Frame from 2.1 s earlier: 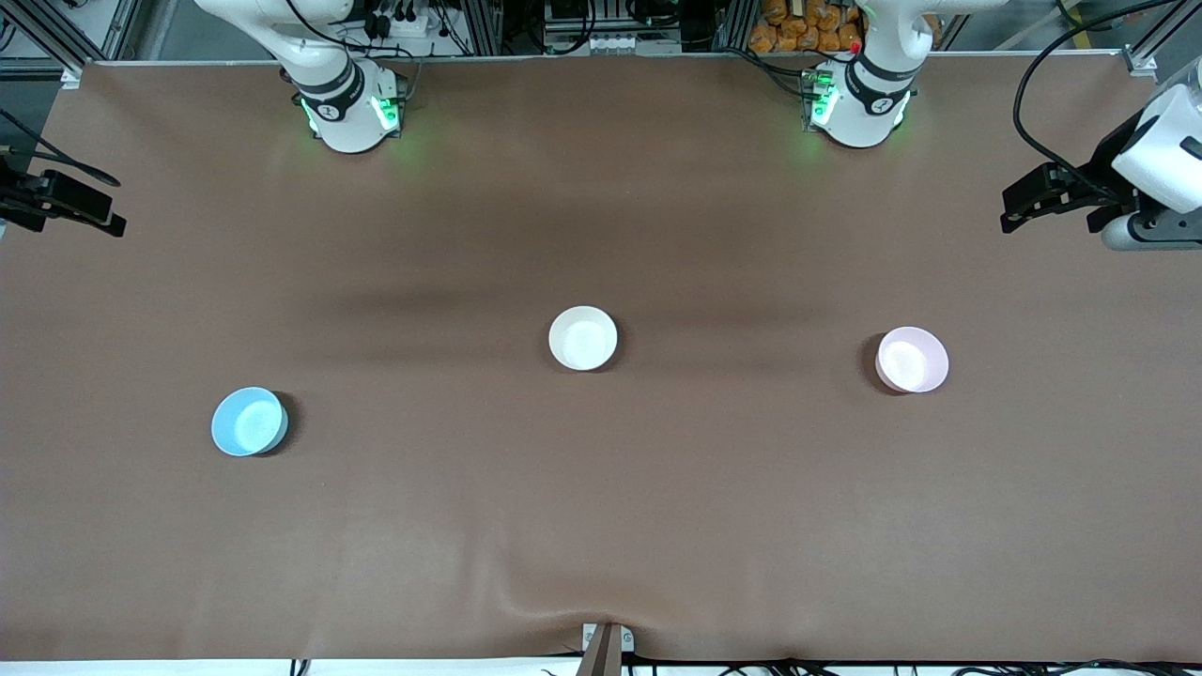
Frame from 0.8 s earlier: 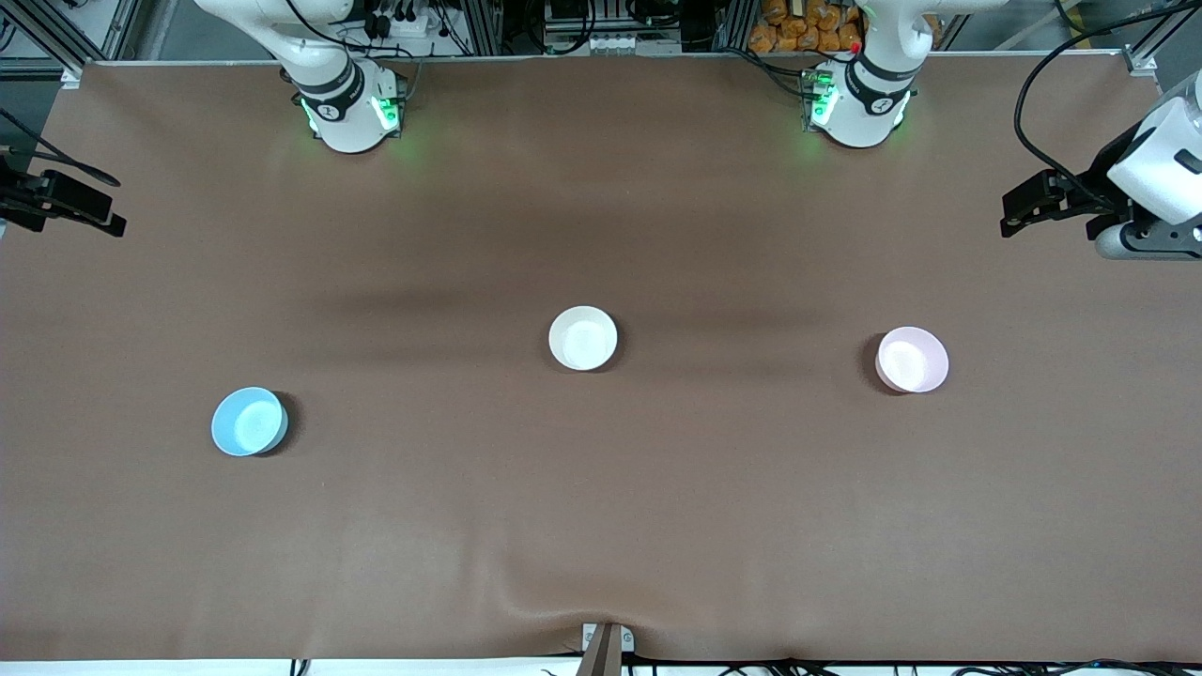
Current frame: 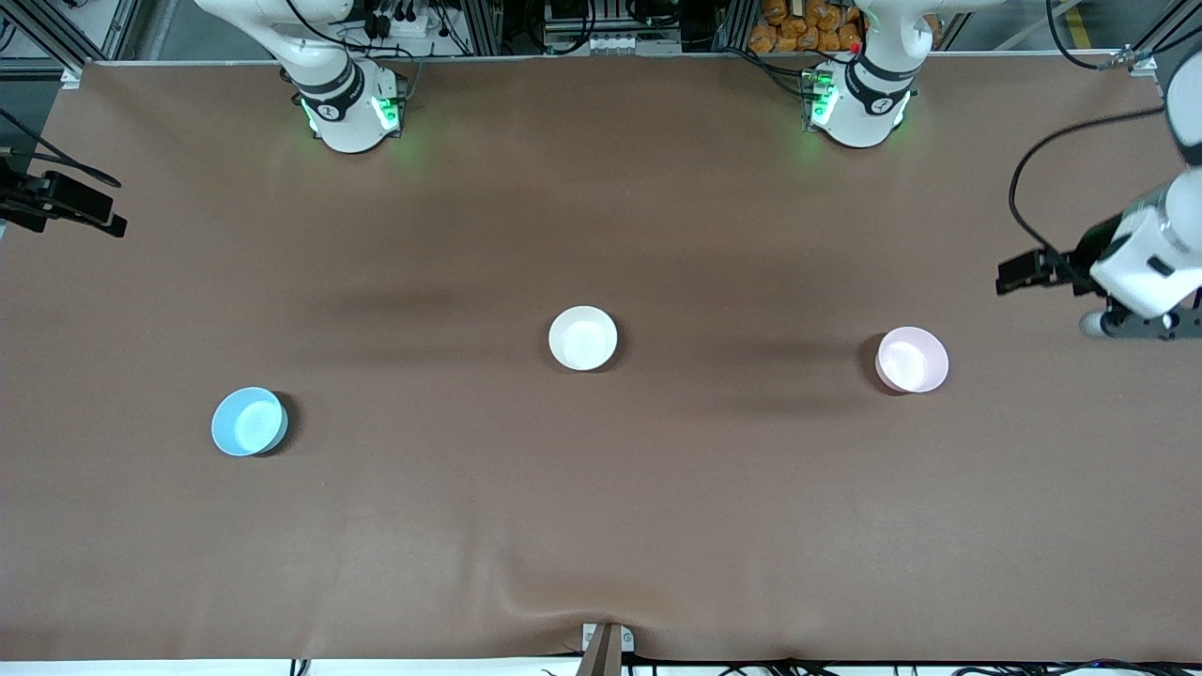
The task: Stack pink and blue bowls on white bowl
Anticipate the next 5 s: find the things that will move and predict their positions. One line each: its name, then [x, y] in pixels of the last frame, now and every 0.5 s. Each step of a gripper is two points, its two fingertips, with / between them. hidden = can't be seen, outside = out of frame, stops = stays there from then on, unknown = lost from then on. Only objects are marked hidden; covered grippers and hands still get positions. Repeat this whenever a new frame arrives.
pink bowl: [913, 359] [913, 359] [913, 359] [913, 359] [913, 359] [913, 359] [899, 364] [842, 366] [744, 353] [632, 327] [607, 330]
robot's left gripper: [1001, 287]/[1072, 286] [996, 328]/[1059, 330] [952, 342]/[1008, 346] [926, 359]/[978, 364] [937, 362]/[968, 366] [940, 364]/[957, 366] [939, 369]/[940, 369] [893, 373]/[894, 373] [776, 353]/[778, 353] [659, 322]/[660, 322] [624, 327]/[625, 327]
robot's right gripper: [48, 225]/[122, 229] [47, 225]/[121, 229] [46, 227]/[119, 231] [20, 249]/[93, 256] [22, 283]/[94, 292] [29, 283]/[100, 291] [49, 278]/[121, 283] [55, 280]/[127, 285] [64, 287]/[135, 291] [77, 299]/[146, 304] [80, 300]/[148, 306]

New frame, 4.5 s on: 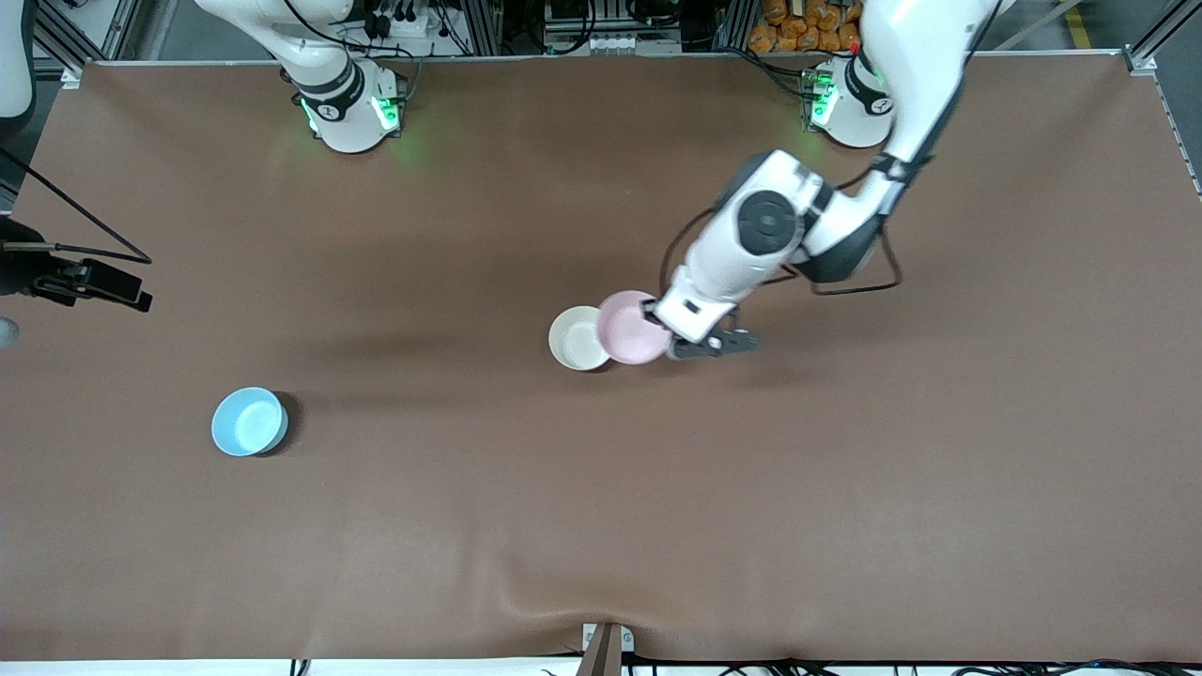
pink bowl: [633, 327] [608, 330] [583, 334] stops
robot's left gripper: [663, 324]/[665, 324] [624, 327]/[625, 326] [613, 330]/[614, 330] [612, 332]/[613, 332] [612, 332]/[613, 332] [602, 334]/[622, 332] [591, 336]/[640, 331] [657, 345]/[712, 334] [733, 359]/[793, 351] [821, 340]/[889, 337] [930, 276]/[1006, 273]
robot's right gripper: [77, 299]/[146, 304] [80, 300]/[148, 306] [102, 328]/[166, 334] [157, 380]/[210, 388] [165, 397]/[213, 409] [191, 407]/[237, 417] [197, 407]/[242, 417] [210, 405]/[251, 414] [234, 409]/[241, 410] [234, 411]/[237, 412] [219, 415]/[221, 415]

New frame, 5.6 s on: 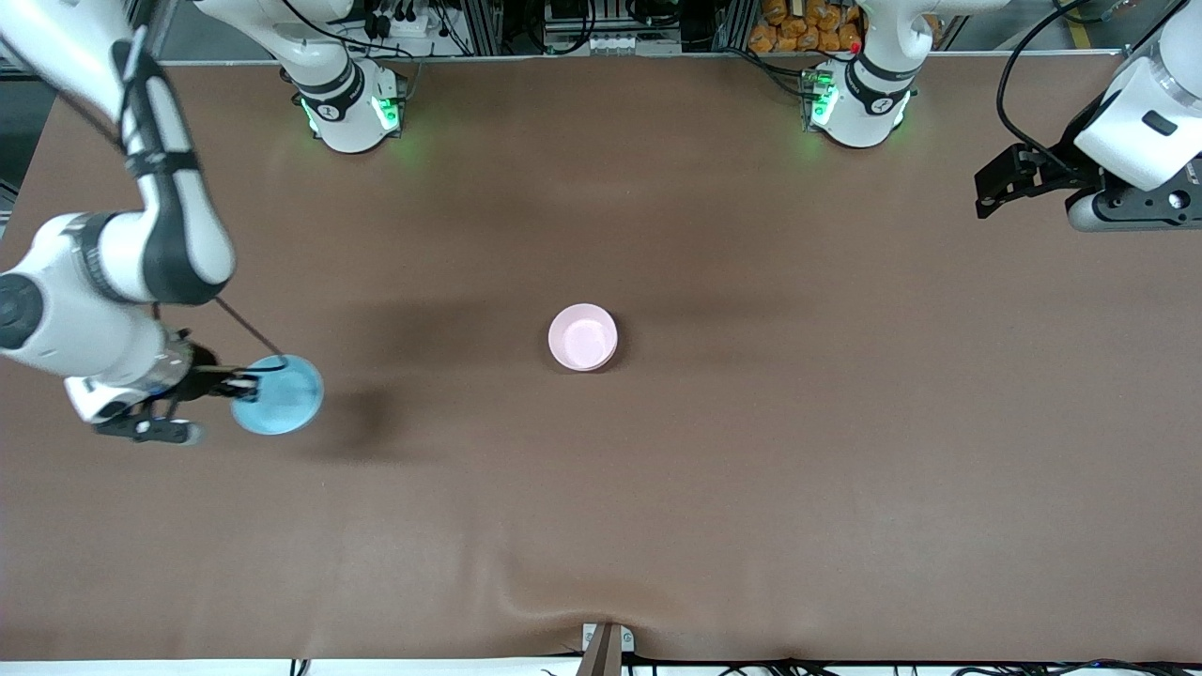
blue bowl: [276, 394] [419, 371] [541, 348] [565, 329] [583, 319] [586, 332] stops
robot's left gripper: [982, 213]/[1064, 211] [1022, 220]/[1104, 223] [1022, 222]/[1103, 225] [1026, 223]/[1107, 224] [1026, 223]/[1107, 223] [1030, 224]/[1113, 223] [1030, 224]/[1113, 223] [1030, 224]/[1113, 223] [1020, 223]/[1104, 223] stops
robot's right gripper: [251, 395]/[252, 395] [442, 353]/[444, 353] [518, 339]/[520, 340] [552, 310]/[554, 310] [563, 309]/[565, 309] [563, 313]/[567, 315] [540, 321]/[571, 336] [439, 345]/[486, 361] [256, 336]/[308, 348] [151, 283]/[212, 287] [90, 238]/[161, 239]

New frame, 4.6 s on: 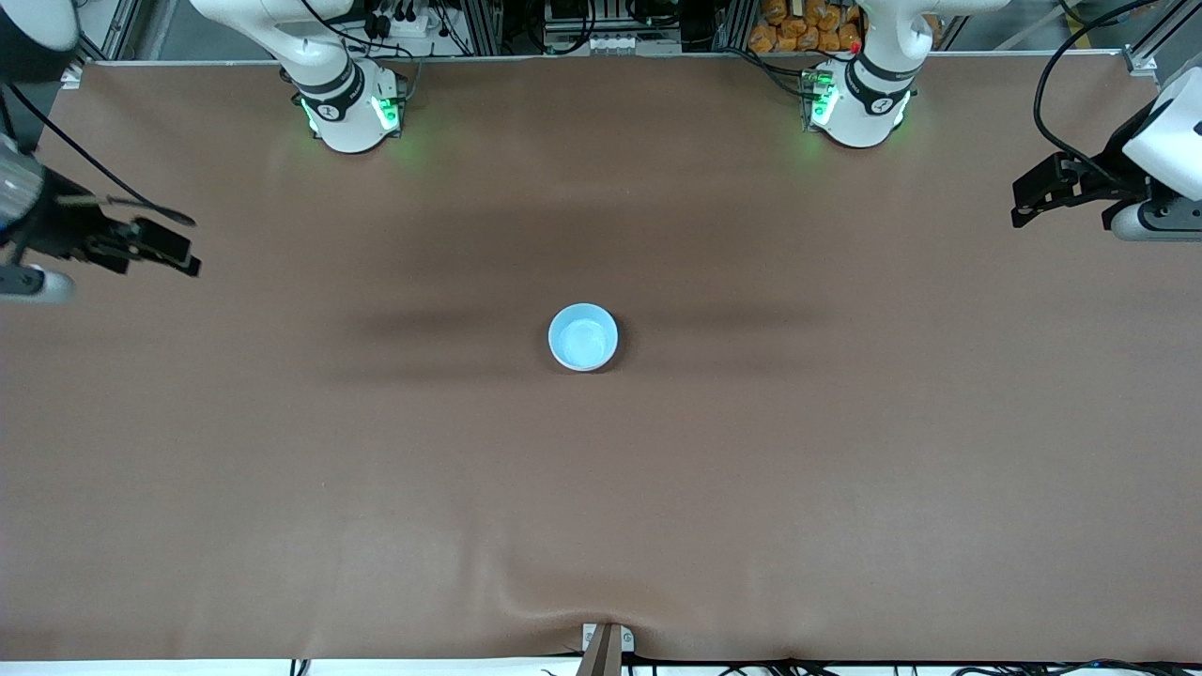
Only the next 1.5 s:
robot's right gripper: [129, 266]/[195, 269] [82, 238]/[153, 238] [75, 229]/[151, 227] [75, 229]/[151, 227]

